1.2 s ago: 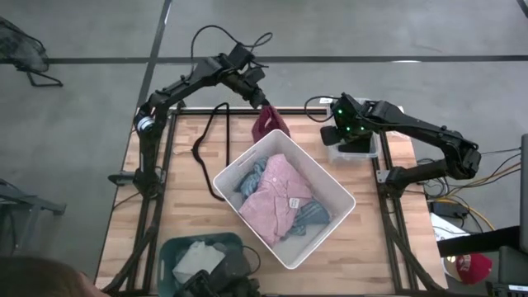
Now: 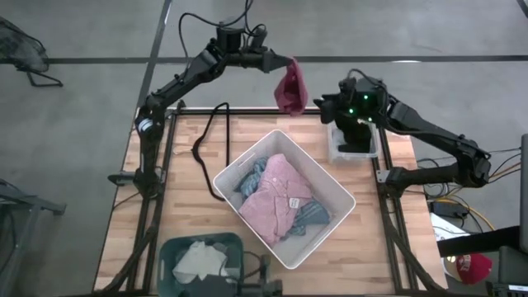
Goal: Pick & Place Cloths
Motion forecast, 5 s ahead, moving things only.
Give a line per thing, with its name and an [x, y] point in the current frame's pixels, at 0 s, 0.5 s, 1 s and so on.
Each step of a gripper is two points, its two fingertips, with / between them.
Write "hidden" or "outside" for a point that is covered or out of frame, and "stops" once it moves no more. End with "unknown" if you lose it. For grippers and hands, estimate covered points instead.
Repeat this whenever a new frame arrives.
maroon cloth: [291, 90] [296, 101] [301, 98] [316, 104] [330, 119] [344, 134] [348, 140] stops
robot's left gripper: [292, 62]/[292, 62] [302, 65]/[302, 65] [307, 66]/[307, 66] [307, 65]/[307, 65] [307, 64]/[307, 64] [307, 64]/[307, 64] [307, 66]/[307, 66] [301, 82]/[301, 82] [273, 99]/[273, 99] [234, 118]/[234, 118] [223, 137]/[223, 137]
robot's right gripper: [314, 102]/[321, 99] [298, 89]/[306, 82] [289, 85]/[292, 80] [309, 71]/[309, 71] [348, 76]/[348, 76] [350, 122]/[350, 122] [342, 117]/[348, 114] [329, 99]/[334, 96] [341, 109]/[341, 109] [359, 122]/[359, 122] [359, 137]/[359, 137]

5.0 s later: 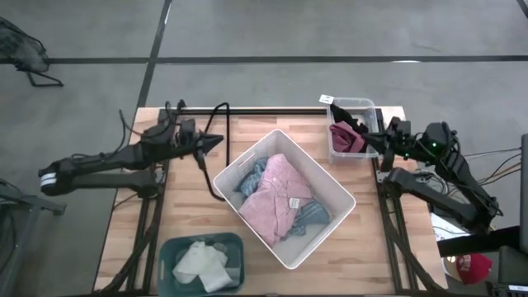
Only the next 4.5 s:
robot's left gripper: [224, 136]/[224, 137] [217, 143]/[217, 143] [217, 143]/[217, 143] [218, 146]/[218, 146] [218, 157]/[219, 158] [216, 149]/[216, 150] stops
robot's right gripper: [360, 136]/[360, 136] [353, 151]/[353, 151] [339, 154]/[339, 154] [335, 155]/[335, 155] stops

